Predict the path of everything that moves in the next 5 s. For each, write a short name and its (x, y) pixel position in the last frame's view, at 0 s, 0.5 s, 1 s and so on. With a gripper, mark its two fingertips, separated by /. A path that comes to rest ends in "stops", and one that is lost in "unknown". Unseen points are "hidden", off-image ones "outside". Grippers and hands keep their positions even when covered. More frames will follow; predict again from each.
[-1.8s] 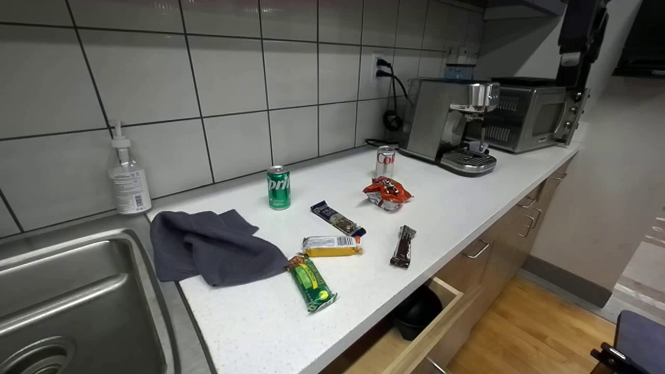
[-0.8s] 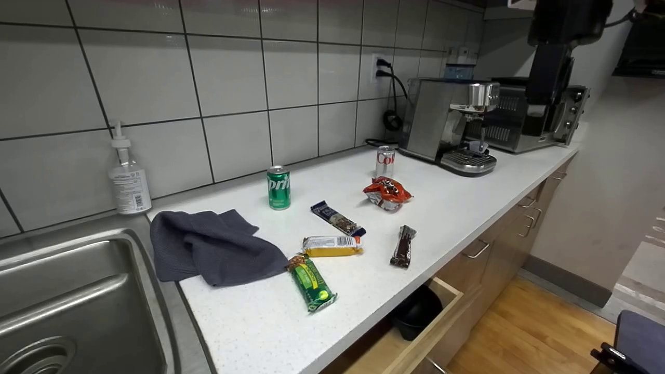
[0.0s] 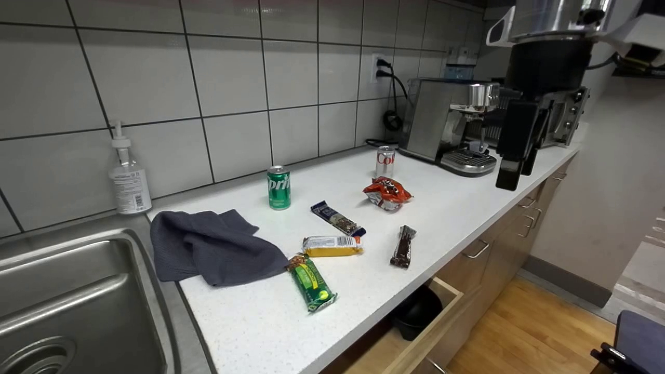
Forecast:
gripper: (519, 173)/(507, 188) (506, 196)/(495, 218) (486, 221)/(472, 249) (465, 256)/(444, 293) (457, 293)/(431, 336) (434, 310)/(403, 352) (414, 321)/(377, 356) (405, 313)/(369, 341) (404, 319)/(369, 348) (417, 335)/(383, 366) (424, 340)/(390, 373)

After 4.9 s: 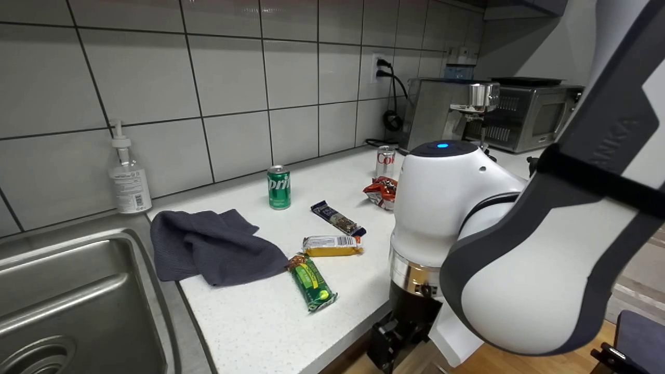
wooden drawer: (401, 335) (417, 339) (434, 343) (443, 345) stops
black bowl: hidden hidden (460, 341) (475, 350) stops
gripper: (421, 338)/(387, 370) (441, 355)/outside outside outside (490, 365)/outside (459, 314)/(418, 349) (416, 281)/(370, 311) (368, 277)/(319, 305) (347, 282)/(295, 308) (341, 284)/(286, 309) (343, 285)/(288, 310)

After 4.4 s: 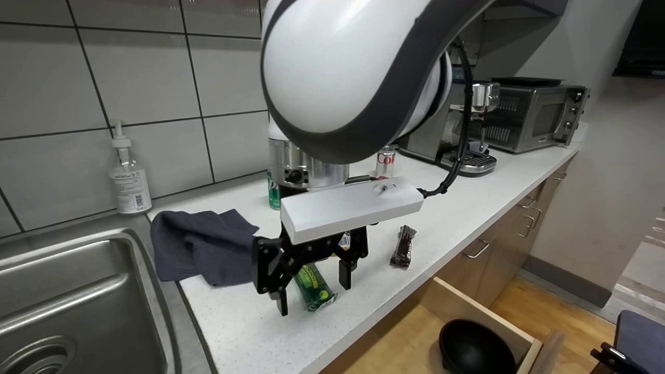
green granola bar: (311, 283) (311, 283) (311, 283) (311, 283) (311, 283) (311, 283) (309, 283) (307, 283) (306, 283) (320, 294) (349, 319)
gripper: (342, 284)/(286, 308) (342, 286)/(287, 310) (357, 269)/(308, 287) (356, 269)/(312, 288) (345, 269)/(302, 288) (335, 271)/(292, 291) (326, 276)/(291, 292) (315, 281)/(297, 290) (311, 279)/(293, 287) (323, 287)/(305, 297) (359, 312)/(340, 326)

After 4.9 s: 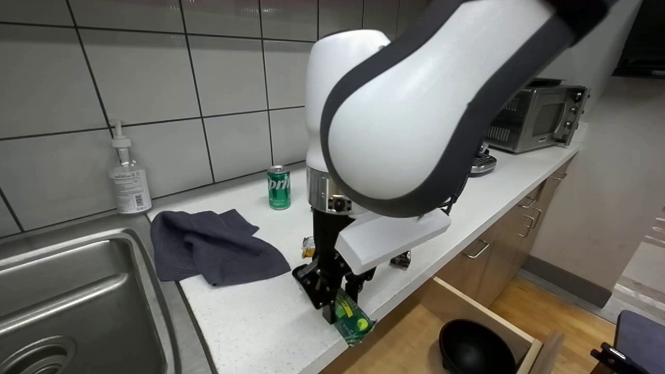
green granola bar: (344, 313) (361, 335) (379, 356) (393, 373) hidden hidden hidden hidden hidden hidden hidden
gripper: (348, 304)/(330, 316) (390, 342)/(372, 360) outside outside outside outside outside (375, 353)/outside (371, 318)/(323, 348) (380, 283)/(333, 300) (397, 263)/(351, 271)

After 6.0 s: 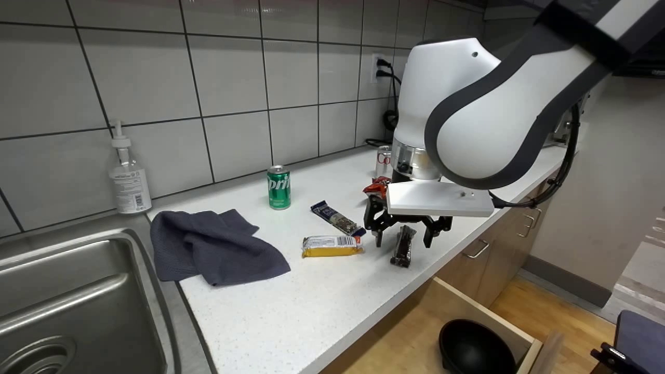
dark brown candy bar: (403, 246) (403, 246) (403, 246) (402, 246) (402, 246) (401, 245) (401, 242) (411, 254) (428, 291) (429, 326) (429, 362)
gripper: (424, 243)/(380, 245) (428, 243)/(384, 242) (424, 242)/(381, 242) (421, 242)/(380, 242) (412, 247)/(386, 247) (402, 249)/(395, 249) (401, 244)/(394, 244) (411, 255)/(404, 255) (429, 291)/(420, 292) (433, 343)/(423, 345) (432, 367)/(423, 370)

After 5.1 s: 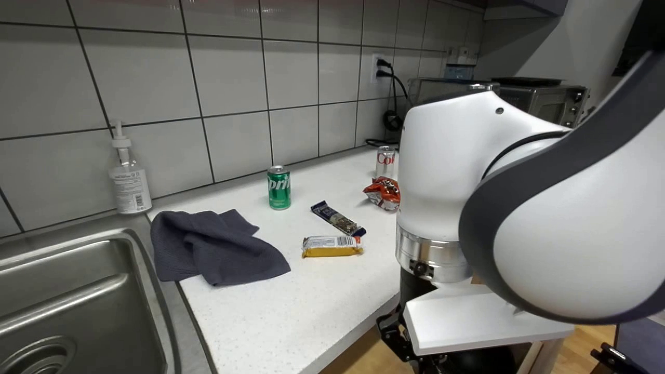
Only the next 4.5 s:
dark brown candy bar: (429, 372) hidden hidden (390, 373) stops
gripper: (429, 370)/(419, 372) outside outside (410, 348)/(356, 360) (404, 317)/(350, 327) (393, 280)/(340, 284) (378, 254)/(327, 250) (367, 248)/(320, 236) (354, 246)/(317, 227) (343, 252)/(313, 230)

